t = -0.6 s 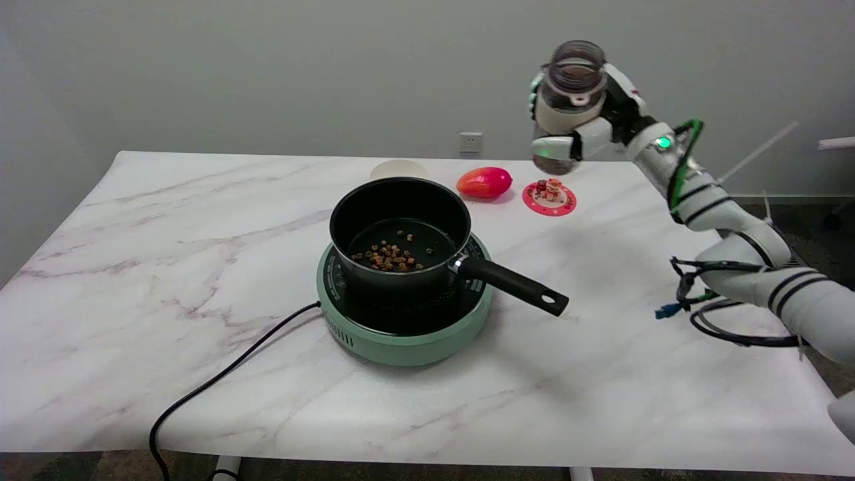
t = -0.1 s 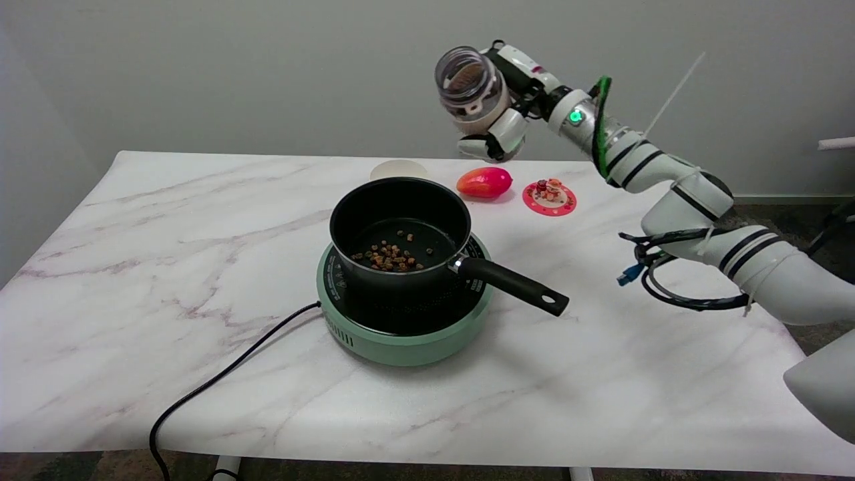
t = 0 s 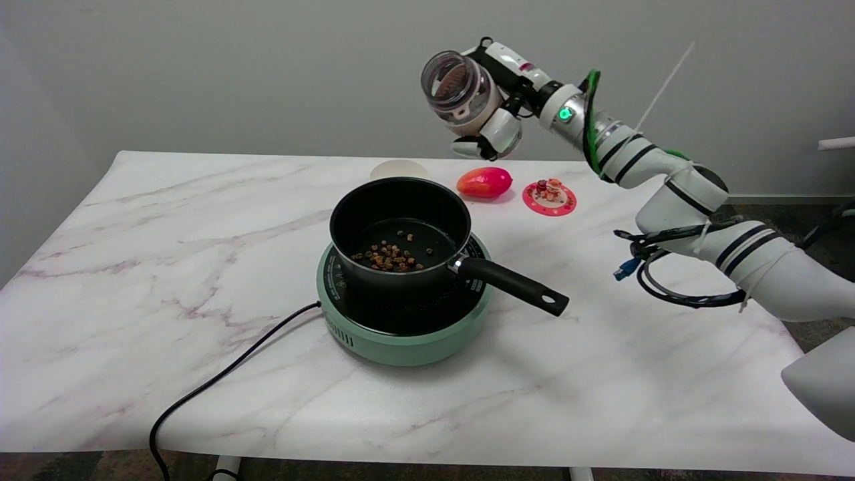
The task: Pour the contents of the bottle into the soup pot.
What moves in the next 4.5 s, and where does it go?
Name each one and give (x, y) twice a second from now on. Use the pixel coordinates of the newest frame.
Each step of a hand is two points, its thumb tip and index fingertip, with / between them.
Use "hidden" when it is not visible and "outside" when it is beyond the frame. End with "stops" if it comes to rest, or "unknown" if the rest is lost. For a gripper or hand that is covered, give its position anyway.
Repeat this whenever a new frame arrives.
clear plastic bottle: (468, 104) (474, 111) (480, 119) (476, 125) (467, 128) (467, 117) (469, 102) (467, 87) (462, 89) (461, 92)
white five-fingered robot hand: (454, 144)/(444, 95) (465, 157)/(444, 103) (476, 169)/(444, 110) (479, 175)/(437, 120) (477, 174)/(427, 128) (477, 162)/(427, 122) (478, 148)/(428, 110) (476, 135)/(424, 100) (472, 138)/(419, 106) (472, 142)/(419, 110)

